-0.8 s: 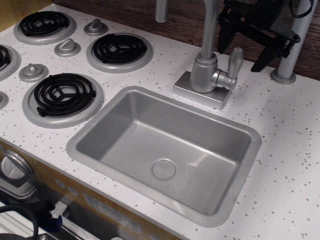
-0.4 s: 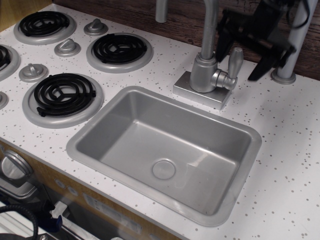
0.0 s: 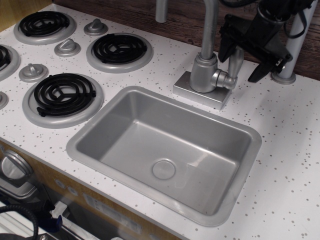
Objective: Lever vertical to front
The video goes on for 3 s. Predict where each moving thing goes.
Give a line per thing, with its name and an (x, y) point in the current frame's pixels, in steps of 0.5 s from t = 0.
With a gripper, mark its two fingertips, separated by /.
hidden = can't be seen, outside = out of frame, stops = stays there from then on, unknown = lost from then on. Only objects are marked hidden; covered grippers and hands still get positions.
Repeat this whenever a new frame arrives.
silver faucet lever: (234, 68) (234, 68) (234, 67) (234, 69) (230, 76) (227, 83) (226, 86)
black robot gripper: (221, 61)/(250, 82) (229, 51)/(256, 71) (226, 55)/(253, 74) (224, 61)/(242, 74) (216, 76)/(233, 86) (210, 91)/(227, 100) (210, 96)/(227, 104)

